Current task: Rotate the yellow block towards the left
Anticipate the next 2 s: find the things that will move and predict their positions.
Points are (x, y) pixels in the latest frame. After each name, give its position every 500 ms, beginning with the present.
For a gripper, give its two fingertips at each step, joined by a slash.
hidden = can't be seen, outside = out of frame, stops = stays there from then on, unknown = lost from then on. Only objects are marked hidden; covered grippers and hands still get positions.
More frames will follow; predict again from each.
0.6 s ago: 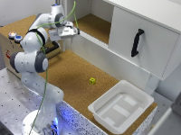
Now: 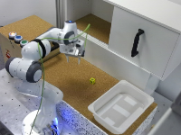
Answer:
gripper: (79, 59)/(69, 58) (88, 67)/(80, 64) (96, 74)/(87, 70) (97, 78)/(89, 74) (97, 79)/(89, 75)

